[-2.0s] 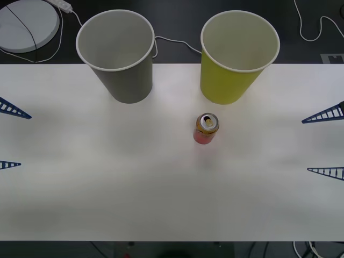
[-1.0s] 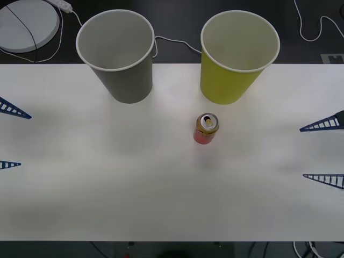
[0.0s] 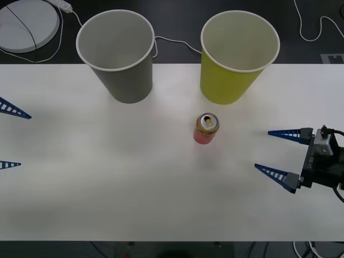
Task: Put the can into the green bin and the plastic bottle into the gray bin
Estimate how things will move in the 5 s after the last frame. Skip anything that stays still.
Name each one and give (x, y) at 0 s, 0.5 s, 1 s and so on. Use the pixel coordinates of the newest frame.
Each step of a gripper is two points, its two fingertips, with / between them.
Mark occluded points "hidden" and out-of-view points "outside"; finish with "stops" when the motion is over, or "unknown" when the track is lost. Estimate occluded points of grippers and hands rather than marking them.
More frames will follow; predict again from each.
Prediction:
gold and red Coca-Cola can: (206, 128) (206, 128) (206, 128) (206, 128) (206, 128) (206, 128) (206, 128) (205, 127) (213, 129) (234, 131) (258, 129)
robot's right gripper: (256, 166)/(268, 135) (245, 159)/(261, 132) (230, 156)/(249, 129) (217, 152)/(234, 127) (201, 146)/(219, 122) (190, 140)/(208, 116) (189, 138)/(204, 117) (194, 130)/(198, 125) (202, 132)/(205, 126) (221, 137)/(224, 130) (247, 137)/(249, 129)

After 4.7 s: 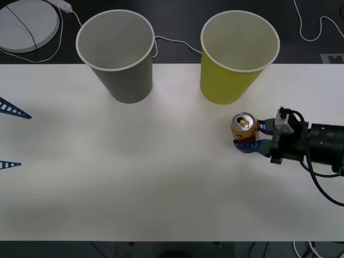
gold and red Coca-Cola can: (245, 133) (270, 125) (294, 118) (313, 97) (317, 65) (295, 35) (271, 23) (256, 19) (235, 50) (228, 63) (227, 64)
robot's right gripper: (233, 138)/(236, 130) (258, 134)/(260, 127) (280, 125)/(283, 118) (298, 110)/(303, 104) (303, 75)/(308, 69) (279, 48)/(284, 42) (256, 35)/(262, 29) (246, 32)/(251, 26) (238, 41)/(257, 16) (249, 42)/(267, 15) (276, 63)/(284, 30)

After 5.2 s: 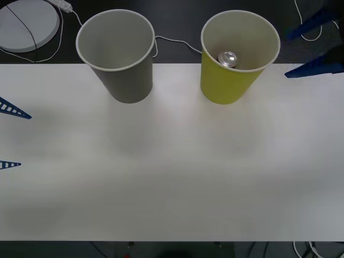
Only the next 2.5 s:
robot's right gripper: (288, 74)/(290, 40) (309, 105)/(303, 64) (317, 133)/(308, 89) (315, 159)/(308, 114) (314, 172)/(308, 127) (310, 174)/(305, 131)

